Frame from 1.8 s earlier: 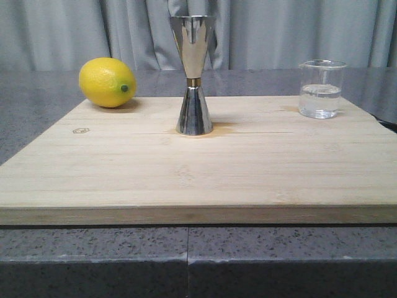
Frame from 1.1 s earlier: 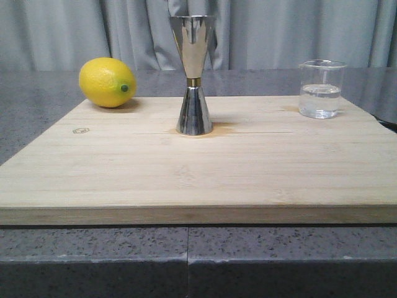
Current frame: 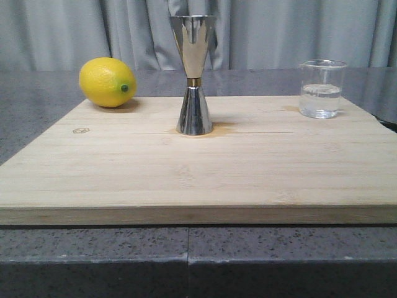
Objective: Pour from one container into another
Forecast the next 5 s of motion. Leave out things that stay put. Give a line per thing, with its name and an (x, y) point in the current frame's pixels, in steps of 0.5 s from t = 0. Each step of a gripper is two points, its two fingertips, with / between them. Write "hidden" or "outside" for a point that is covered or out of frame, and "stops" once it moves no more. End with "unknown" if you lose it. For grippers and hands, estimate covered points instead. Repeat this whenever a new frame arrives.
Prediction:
robot's left gripper: outside outside outside outside outside outside (38, 19)/(41, 14) (84, 39)/(87, 40) (164, 67)/(170, 72) (204, 80)/(212, 87) (206, 81)/(211, 86)

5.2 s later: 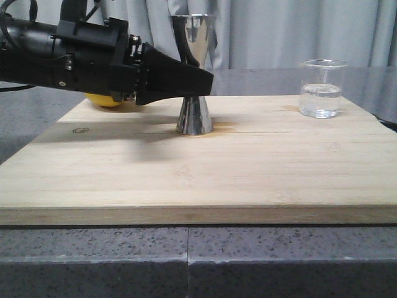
steel double-cone jigger: (194, 74) (195, 71) (197, 59) stops
small clear glass beaker: (321, 89) (321, 89) (321, 89) (321, 89) (321, 89) (321, 89) (321, 89) (321, 89) (323, 82) (325, 75) (333, 37)
robot's left gripper: (206, 82)/(210, 85) (207, 82)/(210, 84) (210, 63)/(213, 66) stops
robot's right gripper: outside outside outside outside (361, 13)/outside (334, 59)/(379, 57) (305, 92)/(346, 90) (283, 90)/(321, 87) (286, 95)/(322, 92) (290, 95)/(315, 92) (300, 50)/(325, 45)

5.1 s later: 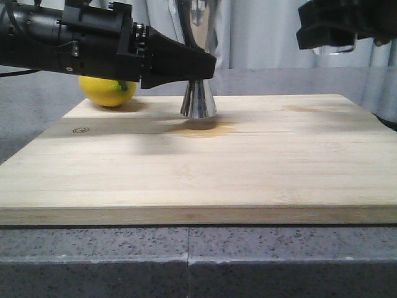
small clear glass beaker: (335, 26) (311, 4) hidden hidden (254, 0) (246, 1) (244, 1) (245, 0) hidden hidden hidden
robot's right gripper: (303, 38)/(328, 33) (288, 1)/outside outside outside (235, 5)/outside (231, 22)/outside (230, 18)/outside (232, 14)/outside (227, 15)/outside (233, 12)/outside outside

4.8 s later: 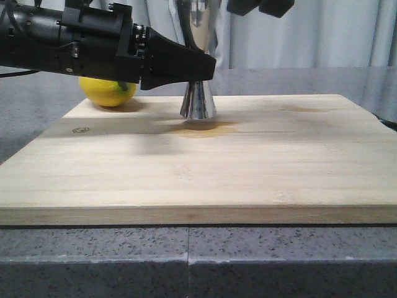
robot's right gripper: (235, 3)/outside outside outside outside outside outside outside outside outside (314, 29)/(340, 23) (303, 77)/(328, 74)

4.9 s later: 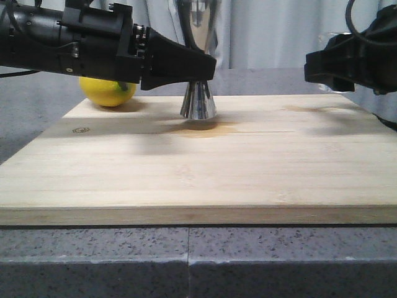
steel double-cone jigger: (198, 58) (198, 58) (198, 58) (198, 58) (198, 58) (198, 61) (200, 72) stops
small clear glass beaker: (338, 63) (329, 77) (324, 86) stops
robot's left gripper: (211, 66)/(213, 68) (211, 66)/(213, 68) (211, 66)/(213, 68) (211, 66)/(213, 68) (211, 66)/(213, 68) (211, 67)/(213, 70) (213, 81)/(215, 83) (210, 85)/(217, 93) (189, 78)/(199, 86) (25, 12)/(41, 15) outside
robot's right gripper: (307, 74)/(332, 71) (294, 94)/(318, 92) (289, 88)/(325, 84) outside outside outside outside outside outside outside outside

